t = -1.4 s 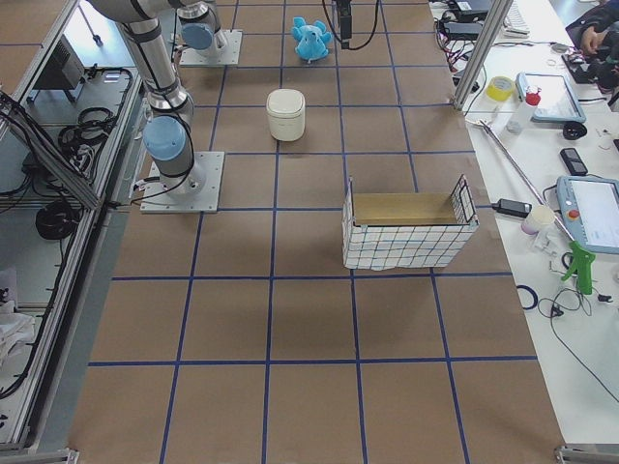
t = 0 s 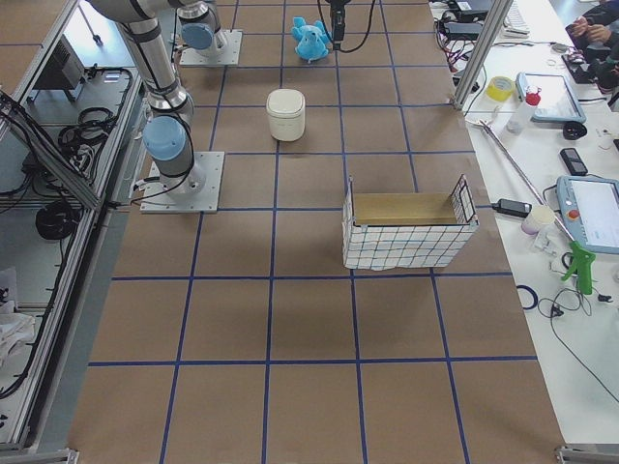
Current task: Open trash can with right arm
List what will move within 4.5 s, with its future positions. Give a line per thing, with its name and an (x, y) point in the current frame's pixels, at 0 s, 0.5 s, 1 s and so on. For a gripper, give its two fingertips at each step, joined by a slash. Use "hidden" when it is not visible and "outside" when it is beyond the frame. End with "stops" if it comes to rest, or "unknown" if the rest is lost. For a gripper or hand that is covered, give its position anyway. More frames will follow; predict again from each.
black robot gripper: (337, 50)/(337, 48) (321, 66)/(321, 64) (305, 82)/(305, 80) (294, 100)/(294, 98) (291, 103)/(291, 101) (290, 103)/(290, 101) (306, 88)/(306, 86) (324, 70)/(324, 68) (337, 57)/(337, 55) (337, 57)/(337, 55)

